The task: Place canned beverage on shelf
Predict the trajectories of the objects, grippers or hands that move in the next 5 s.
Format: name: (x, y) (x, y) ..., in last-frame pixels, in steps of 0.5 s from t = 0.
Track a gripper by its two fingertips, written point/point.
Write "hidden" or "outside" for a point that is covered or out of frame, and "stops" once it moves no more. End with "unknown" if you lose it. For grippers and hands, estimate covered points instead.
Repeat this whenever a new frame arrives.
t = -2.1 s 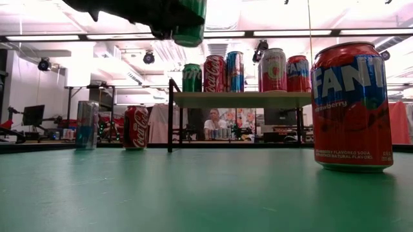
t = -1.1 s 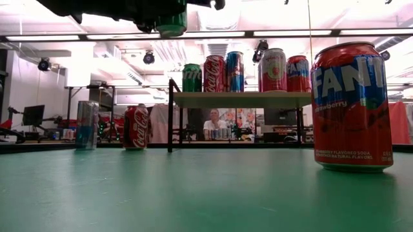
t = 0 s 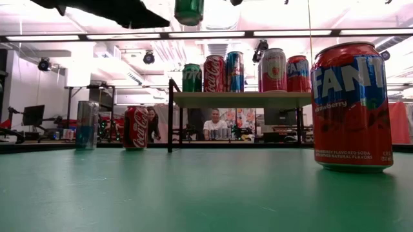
green Sprite can: (190, 0) (190, 36) (192, 57) (193, 67) (194, 68) (195, 69) stops
robot's left gripper: (169, 23)/(170, 23) (143, 11)/(145, 11) (127, 0)/outside outside (127, 0)/outside stops
robot's right gripper: outside (179, 24)/(196, 34) (182, 47)/(200, 54) (183, 55)/(201, 61) (183, 60)/(202, 65) (185, 62)/(205, 67) (186, 65)/(208, 71) (186, 65)/(208, 70) (186, 62)/(208, 68) (186, 57)/(208, 64) (185, 50)/(207, 57)

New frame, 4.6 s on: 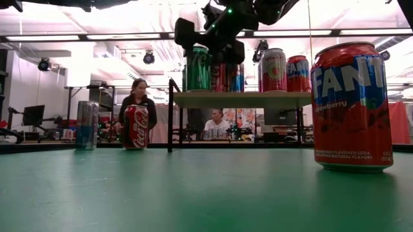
robot's left gripper: (129, 2)/(131, 0) (129, 2)/(131, 0) (129, 1)/(131, 0) (130, 2)/(132, 1) (132, 3)/(134, 2) (133, 4)/(135, 3) (133, 4)/(135, 3) (133, 4)/(135, 3) (133, 4)/(135, 3) (133, 6)/(135, 5) (130, 8)/(131, 9)
robot's right gripper: (186, 55)/(207, 62) (184, 46)/(206, 54) (170, 11)/(192, 19) (188, 6)/(196, 10) (212, 44)/(212, 44) (207, 52)/(207, 52) (205, 49)/(205, 49) (205, 53)/(206, 53) (198, 57)/(198, 57) (197, 56)/(197, 56) (194, 52)/(194, 52)

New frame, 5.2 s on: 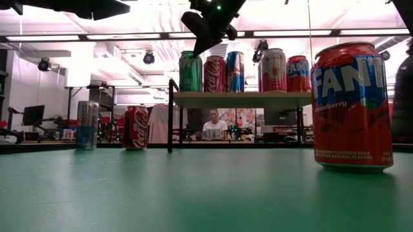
robot's left gripper: (131, 9)/(132, 11) (132, 9)/(132, 11) (132, 9)/(132, 11) (132, 9)/(132, 11) (132, 9)/(132, 11) (132, 9)/(132, 12) (132, 9)/(132, 12) (132, 9)/(132, 12) (132, 7)/(133, 9) (136, 9)/(137, 10) (140, 13)/(142, 15)
robot's right gripper: (196, 54)/(196, 54) (197, 56)/(197, 56) (195, 54)/(195, 54) (194, 54)/(194, 54) (191, 63)/(191, 63) (190, 61)/(190, 61) (191, 61)/(191, 61) (188, 51)/(188, 51) (187, 19)/(187, 19) (205, 20)/(205, 20) outside

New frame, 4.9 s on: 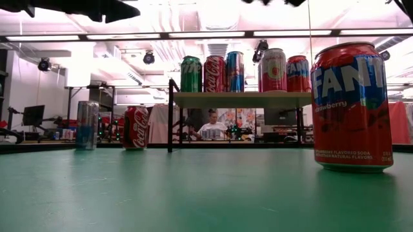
red strawberry Fanta can: (351, 108) (351, 108) (351, 108) (351, 108) (351, 108) (351, 108) (349, 108) (330, 104) (249, 44) (221, 17) (227, 15)
robot's left gripper: (140, 12)/(142, 14) (140, 15)/(142, 16) (139, 16)/(142, 13) (139, 16)/(142, 13) (139, 16)/(142, 13) (139, 16)/(142, 13) (139, 16)/(142, 13) (139, 16)/(142, 14) (147, 3)/outside outside outside
robot's right gripper: (267, 4)/(267, 4) outside (341, 28)/(343, 29) (312, 16)/(347, 30) (329, 43)/(369, 50) (316, 53)/(357, 61) (318, 68)/(360, 73) (320, 91)/(356, 93) (229, 27)/(260, 43) outside/(236, 15) outside/(242, 14)

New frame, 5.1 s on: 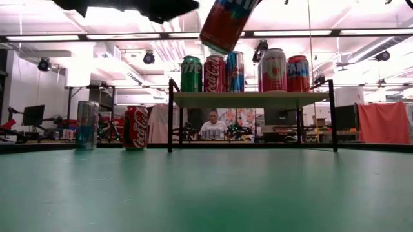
red strawberry Fanta can: (230, 15) (234, 14) (234, 14) (234, 12) (223, 8) (209, 4) (195, 1) (201, 0) (202, 0) (215, 0) (247, 0)
robot's left gripper: (196, 2)/outside (223, 25)/(223, 17) (231, 30)/(233, 21) (231, 26)/(233, 19) (224, 14)/(227, 4) outside outside outside outside outside outside
robot's right gripper: outside/(246, 13) outside/(249, 13) outside/(249, 13) outside/(251, 11) outside outside outside outside outside outside outside

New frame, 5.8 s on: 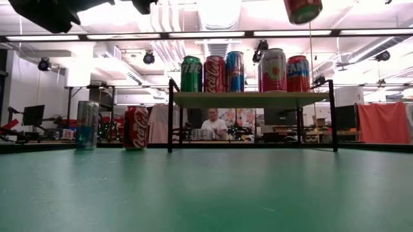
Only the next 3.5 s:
red strawberry Fanta can: (299, 0) (301, 9) (301, 19) (305, 34) (316, 50) (317, 58) (312, 63) (309, 66)
robot's left gripper: outside outside outside outside outside (157, 5)/outside (158, 8)/(171, 2) (158, 9)/(171, 3)
robot's right gripper: outside outside/(307, 9) (287, 3)/(295, 12) (292, 29)/(301, 33) (308, 44)/(319, 48) (306, 48)/(319, 52) (298, 55)/(313, 56) (297, 63)/(313, 63)

